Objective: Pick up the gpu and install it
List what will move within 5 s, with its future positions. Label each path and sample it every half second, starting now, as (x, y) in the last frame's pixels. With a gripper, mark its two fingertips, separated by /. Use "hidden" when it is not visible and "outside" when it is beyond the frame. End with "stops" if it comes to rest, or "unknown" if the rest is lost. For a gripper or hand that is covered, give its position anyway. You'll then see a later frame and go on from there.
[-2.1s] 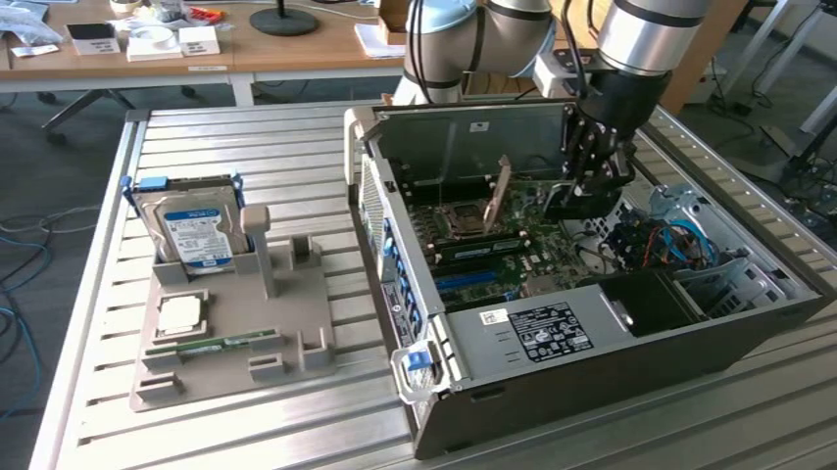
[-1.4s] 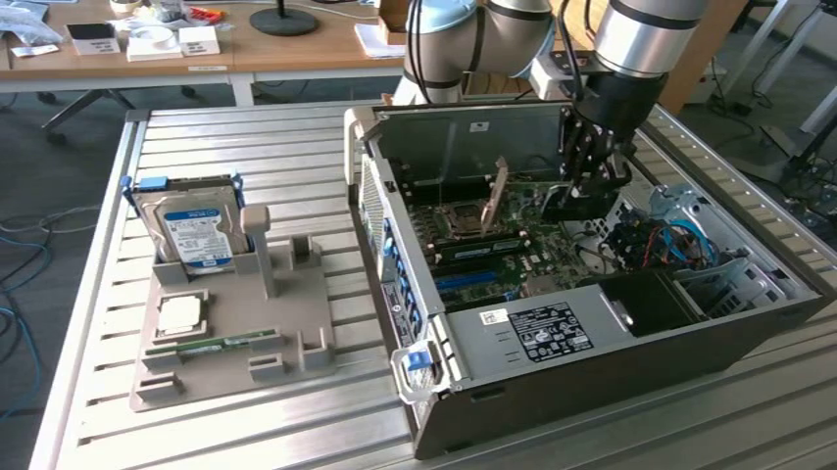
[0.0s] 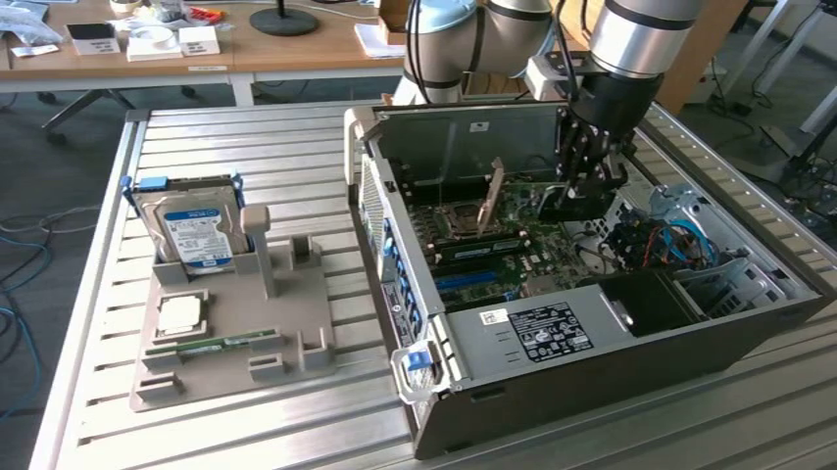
graphics card: (545, 201) (543, 203) (542, 204) (541, 205) (538, 206) (535, 206) (532, 207) (530, 208) stops
gripper: (560, 196)/(565, 205) (559, 196)/(564, 206) (557, 199)/(562, 209) (557, 199)/(562, 209) (556, 200)/(561, 209) (552, 201)/(556, 210) (549, 201)/(553, 211) stops

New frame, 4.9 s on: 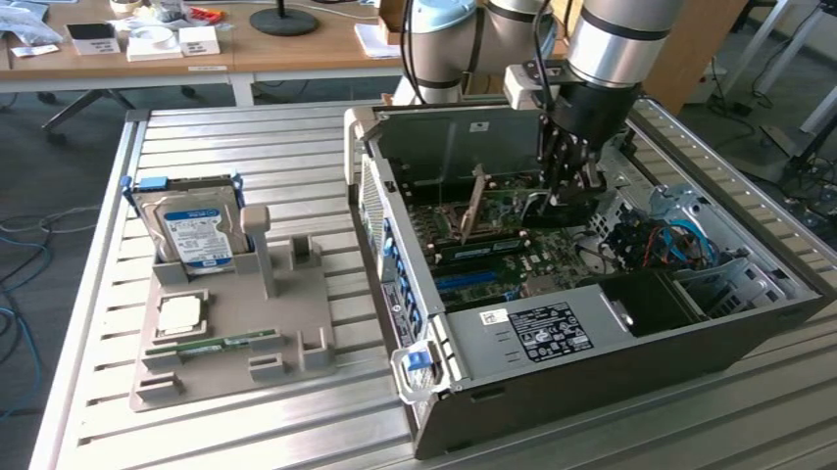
graphics card: (526, 209) (524, 210) (522, 210) (520, 211) (519, 212) (517, 213) (514, 215) (511, 218) (507, 221) (504, 224) (501, 227)
gripper: (543, 203)/(548, 212) (542, 204)/(547, 214) (542, 204)/(546, 214) (542, 205)/(546, 214) (540, 205)/(545, 215) (535, 206)/(539, 216) (532, 208)/(536, 218) (529, 210)/(534, 220) (525, 213)/(530, 223) (522, 215)/(527, 225) (519, 218)/(525, 228)

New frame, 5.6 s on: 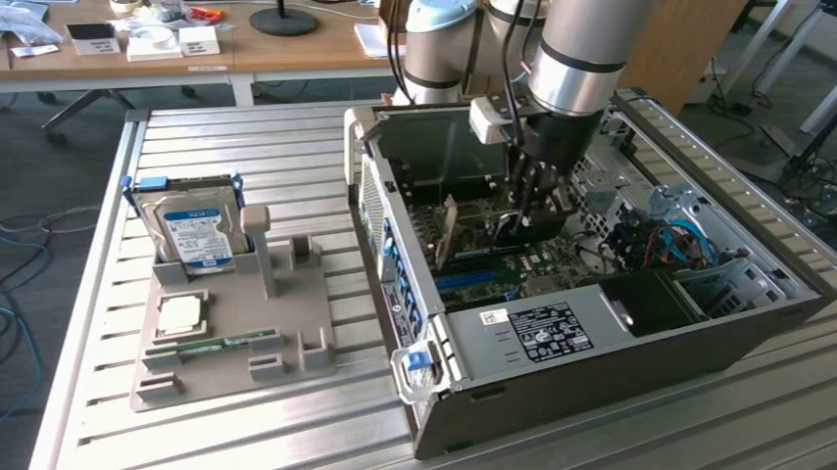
graphics card: (497, 231) (493, 234) (489, 238) (487, 240) stops
gripper: (514, 222)/(519, 232) (510, 225)/(515, 235) (505, 227)/(511, 237) (503, 230)/(509, 240) (501, 232)/(506, 242) stops

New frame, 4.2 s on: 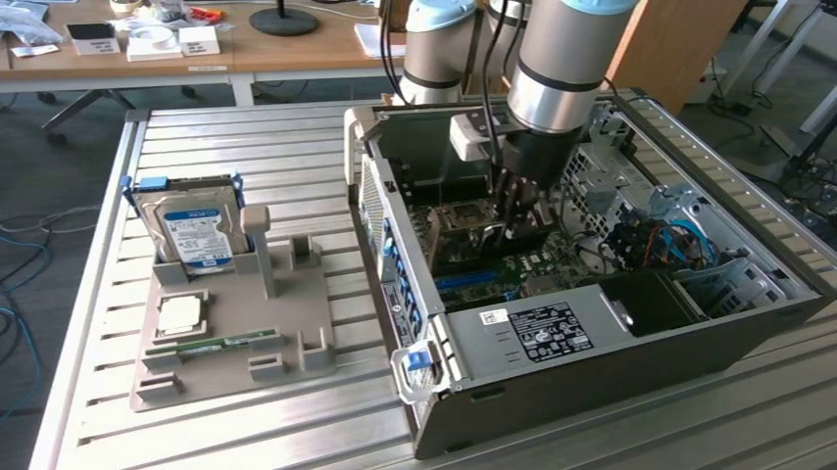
graphics card: (483, 243) (482, 244) (480, 245) (477, 248) (475, 250) (473, 251) (471, 252) stops
gripper: (498, 234)/(504, 244) (499, 235)/(504, 245) (497, 237)/(502, 247) (494, 239)/(499, 249) (492, 242)/(497, 252) (490, 243)/(495, 253) (488, 244)/(493, 254) stops

